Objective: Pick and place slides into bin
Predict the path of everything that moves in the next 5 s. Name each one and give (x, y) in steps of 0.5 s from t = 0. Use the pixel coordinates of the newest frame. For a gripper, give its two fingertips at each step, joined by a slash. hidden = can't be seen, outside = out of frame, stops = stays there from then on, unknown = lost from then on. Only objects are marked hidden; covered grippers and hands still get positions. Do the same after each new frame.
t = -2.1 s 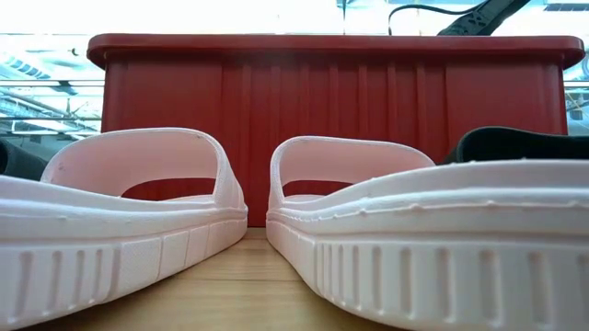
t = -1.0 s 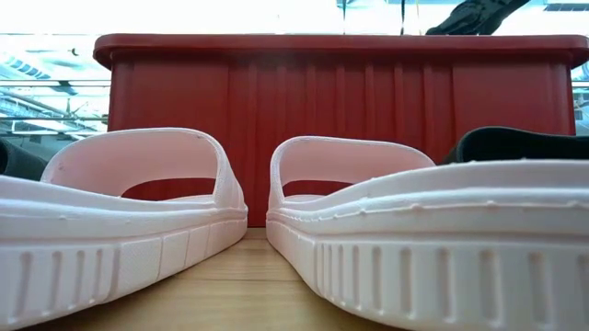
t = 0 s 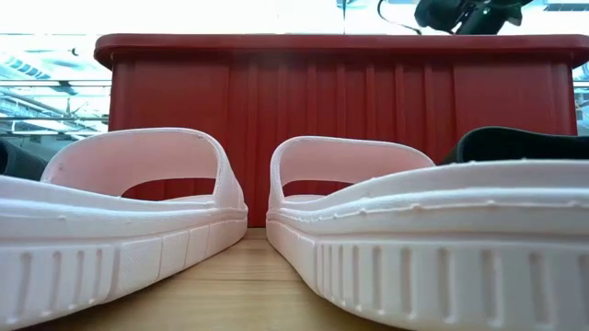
black robot gripper: (405, 87)/(434, 92) (389, 64)/(424, 73) (380, 33)/(425, 47) outside outside outside outside outside outside outside outside

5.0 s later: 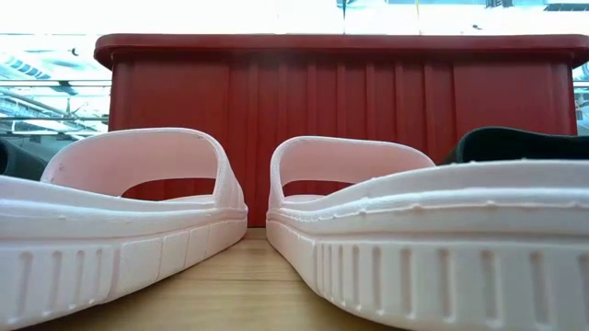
black slide sandal: (545, 182) (545, 182) (545, 182) (545, 182) (545, 182) (545, 182) (545, 182) (544, 182) (539, 182) (531, 181) (530, 163)
black robot gripper: outside outside outside outside outside outside (557, 92)/(584, 89) (530, 137)/(575, 135) (526, 173)/(562, 175) (533, 174)/(551, 176) (532, 154)/(549, 156)

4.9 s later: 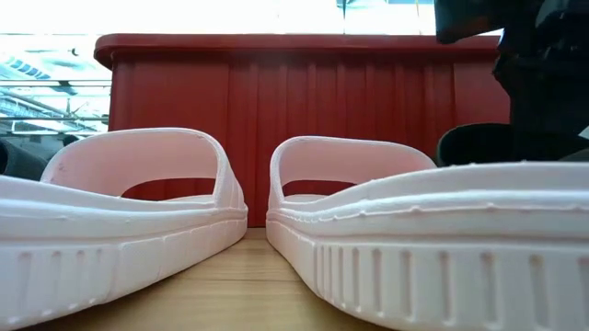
black slide sandal: (533, 177) (520, 103) (462, 51) (365, 13) (310, 1) hidden hidden hidden hidden hidden hidden
black robot gripper: (538, 171)/(555, 173) (506, 87)/(523, 89) (456, 17)/(472, 18) outside outside outside outside outside outside outside outside

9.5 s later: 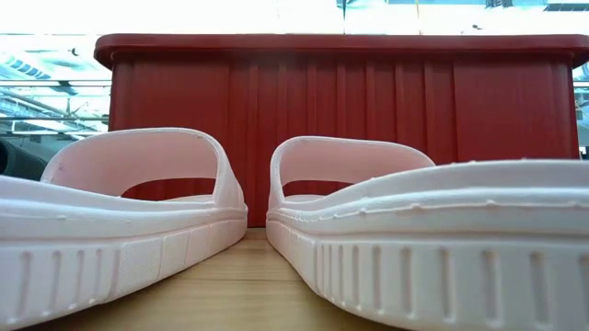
black robot gripper: outside outside outside outside outside (336, 39)/(391, 42) (343, 51)/(393, 55) (356, 71)/(397, 77) (368, 92)/(400, 99) (377, 108)/(406, 114) (387, 124)/(412, 129)

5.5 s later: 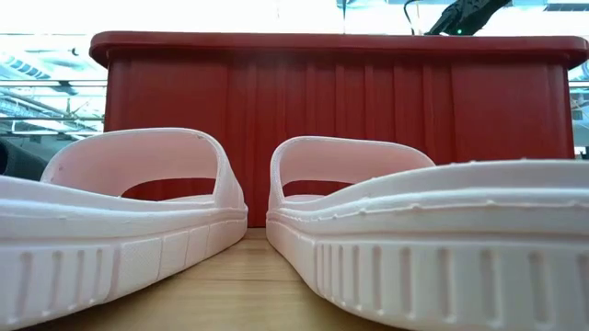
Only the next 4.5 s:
black robot gripper: (385, 138)/(410, 143) (383, 138)/(407, 143) (380, 138)/(405, 143) (389, 123)/(415, 128) (393, 118)/(418, 123) (397, 112)/(422, 116) (399, 109)/(424, 113) (399, 107)/(424, 112) stops

